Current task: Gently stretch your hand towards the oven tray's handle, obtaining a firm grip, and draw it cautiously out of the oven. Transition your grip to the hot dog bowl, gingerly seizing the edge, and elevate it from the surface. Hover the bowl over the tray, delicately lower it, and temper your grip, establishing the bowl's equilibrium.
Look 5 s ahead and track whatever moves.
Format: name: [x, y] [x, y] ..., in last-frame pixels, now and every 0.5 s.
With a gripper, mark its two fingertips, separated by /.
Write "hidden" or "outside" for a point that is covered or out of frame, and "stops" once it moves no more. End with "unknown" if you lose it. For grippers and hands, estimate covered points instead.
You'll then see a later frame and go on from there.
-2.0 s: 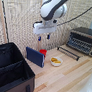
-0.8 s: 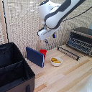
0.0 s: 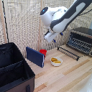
gripper: [61, 35]/[56, 41] [63, 34]/[58, 41] [65, 34]/[61, 40] [67, 35]/[64, 42] [71, 36]/[67, 43] [75, 37]/[71, 44] [80, 39]/[76, 45] [82, 41]/[78, 46] [82, 43]/[81, 45] [82, 43]/[82, 43] [78, 44]/[78, 45]

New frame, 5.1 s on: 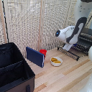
dark metal oven tray: [81, 42] [79, 43] stops
gripper: [77, 45]/[77, 45] [74, 46]/[73, 47] [74, 43]/[71, 49] [74, 38]/[70, 44] [72, 35]/[68, 41] [72, 34]/[65, 39] [73, 35]/[65, 40] [71, 40]/[63, 43] [70, 46]/[62, 49] [69, 51]/[61, 54] [71, 55]/[63, 57]

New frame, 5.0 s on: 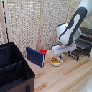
white bowl with hot dogs: [56, 62] [57, 61] [57, 61] [59, 61] [59, 61] [59, 60] [60, 55] [58, 49] [58, 40] [58, 35] [62, 32]
gripper: [71, 55]/[63, 57] [71, 59]/[63, 61] [70, 59]/[63, 61] [68, 60]/[64, 61] [66, 59]/[65, 60] [66, 57]/[66, 58] [66, 52]/[66, 52] [64, 47]/[64, 47] [65, 38]/[64, 38] [64, 33]/[63, 33] [67, 32]/[67, 32]

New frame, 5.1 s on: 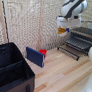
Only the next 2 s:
white bowl with hot dogs: [63, 32] [68, 33] [73, 34] [74, 37] [75, 39]
gripper: [68, 31]/[68, 31] [75, 31]/[75, 31] [79, 35]/[79, 35] [80, 39]/[80, 39] [82, 41]/[82, 40]

